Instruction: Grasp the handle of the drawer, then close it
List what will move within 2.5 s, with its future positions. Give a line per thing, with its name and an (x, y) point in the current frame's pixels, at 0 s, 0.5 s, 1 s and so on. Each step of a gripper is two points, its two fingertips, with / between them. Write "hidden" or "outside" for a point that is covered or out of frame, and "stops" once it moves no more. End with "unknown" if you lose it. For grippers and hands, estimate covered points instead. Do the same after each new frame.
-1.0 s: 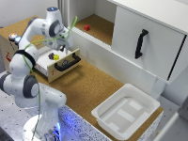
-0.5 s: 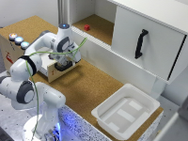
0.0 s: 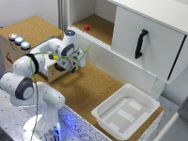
wooden drawer with black handle: (57, 63) (57, 63) (54, 61) (50, 58) (46, 55) (42, 52)
gripper: (77, 65)/(73, 62) (78, 66)/(77, 65) (74, 63)/(74, 63) (65, 56)/(65, 56) (60, 50)/(60, 50) (57, 43)/(52, 41)

